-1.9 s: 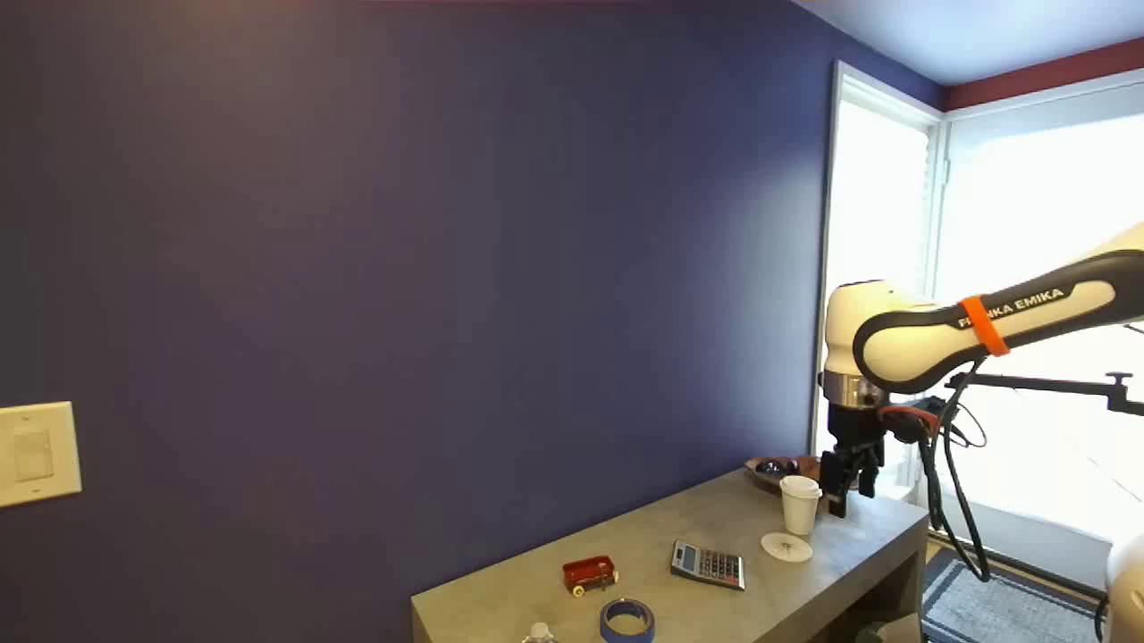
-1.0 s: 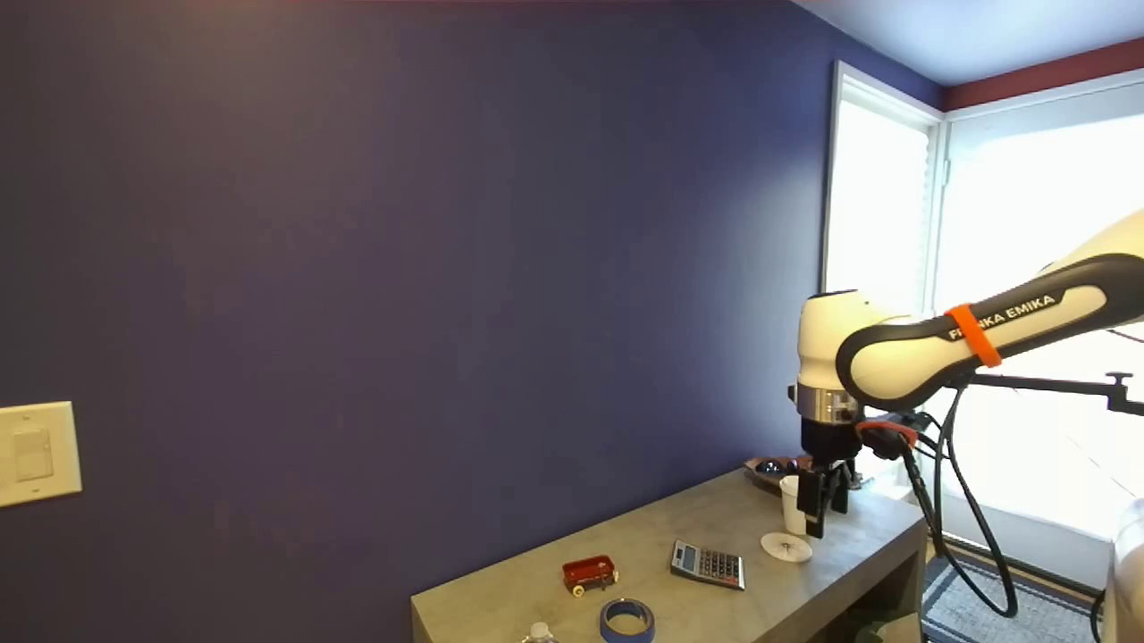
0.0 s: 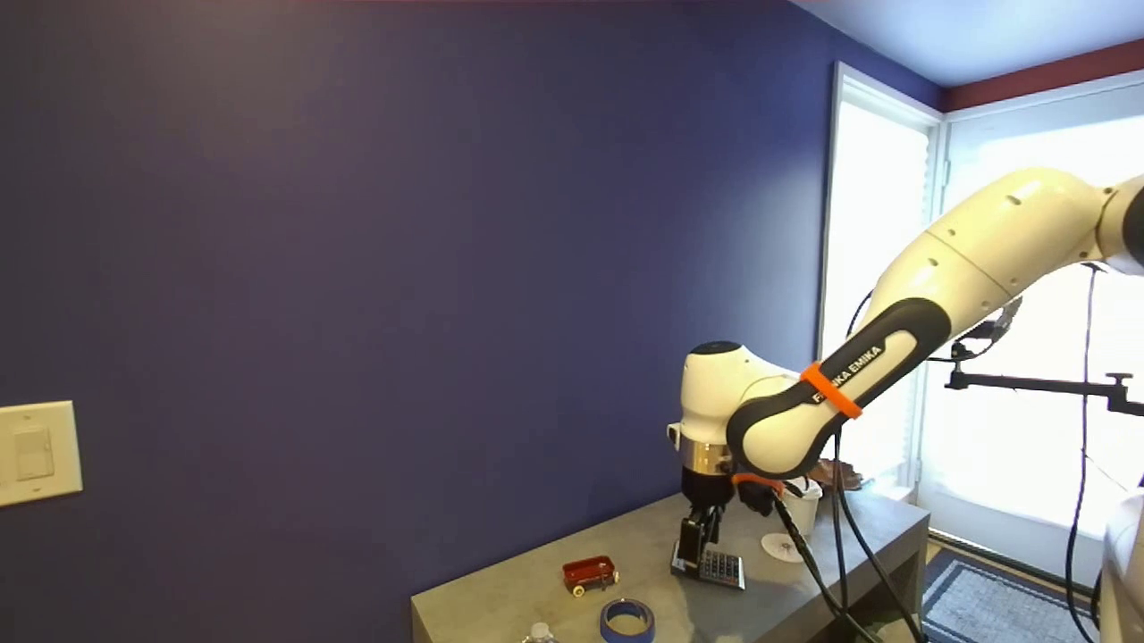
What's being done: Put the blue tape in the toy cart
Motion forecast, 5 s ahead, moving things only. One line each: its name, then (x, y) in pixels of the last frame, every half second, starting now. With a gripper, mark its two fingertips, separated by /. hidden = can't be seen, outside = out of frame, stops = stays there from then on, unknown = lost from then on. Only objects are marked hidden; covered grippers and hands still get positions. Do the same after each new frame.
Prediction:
blue tape roll: (627, 623) (627, 623) (627, 623) (627, 623) (627, 623) (627, 623) (626, 625) (607, 599) (581, 564) (587, 499) (597, 487)
gripper: (709, 540)/(692, 573) (684, 559)/(664, 589) (680, 565)/(657, 592) (677, 573)/(655, 601) (654, 580)/(633, 604) (639, 594)/(627, 607) (638, 600)/(628, 610) (631, 603)/(628, 606) (593, 548)/(589, 552) (597, 488)/(593, 491) (610, 469)/(607, 472)

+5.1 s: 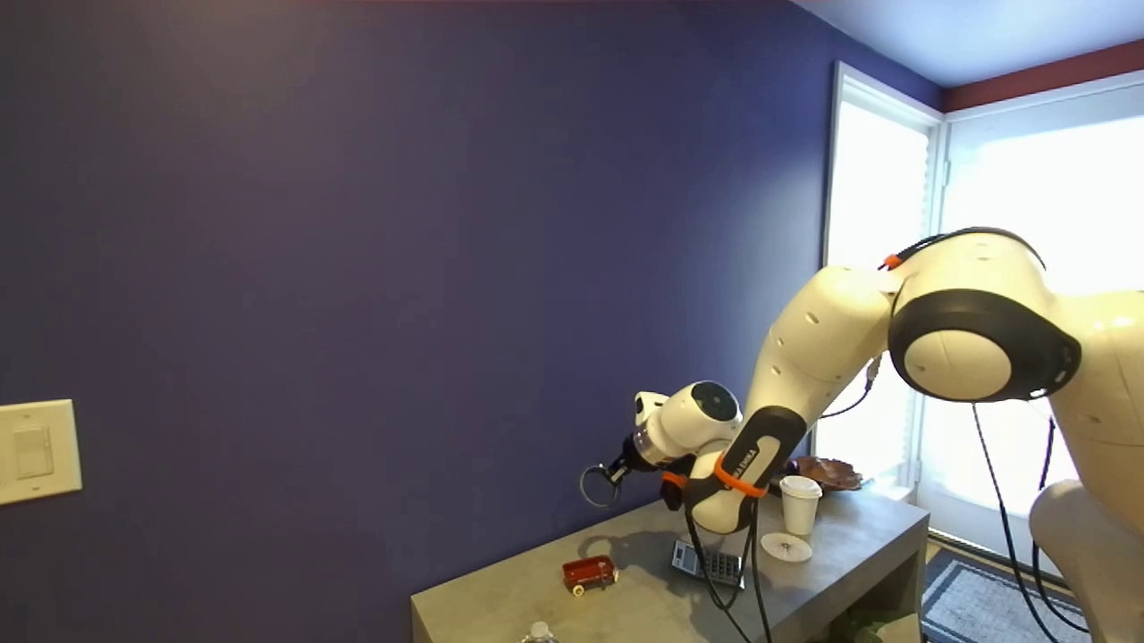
blue tape roll: (599, 486) (600, 492) (600, 498) (600, 501) (601, 500) (605, 514) (606, 529) (599, 542) stops
gripper: (609, 472)/(606, 475) (609, 479)/(606, 483) (607, 481)/(604, 485) (608, 483)/(605, 488) (608, 477)/(605, 481) (616, 496)/(612, 501) (616, 509)/(613, 513) (610, 521)/(607, 526) stops

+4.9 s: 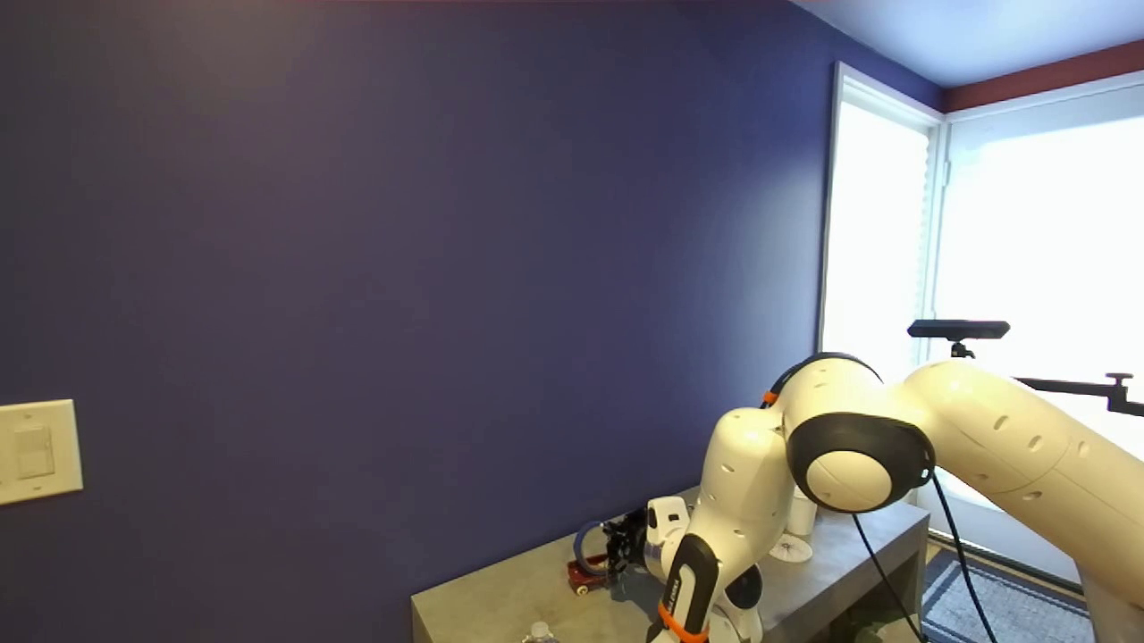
gripper: (607, 527)/(604, 532) (608, 528)/(605, 533) (609, 530)/(606, 535) (612, 525)/(600, 545) (618, 509)/(595, 546) (622, 494)/(601, 533) (628, 483)/(611, 526) (644, 463)/(629, 507) (659, 459)/(650, 504) (675, 478)/(674, 524) (675, 478)/(674, 524)

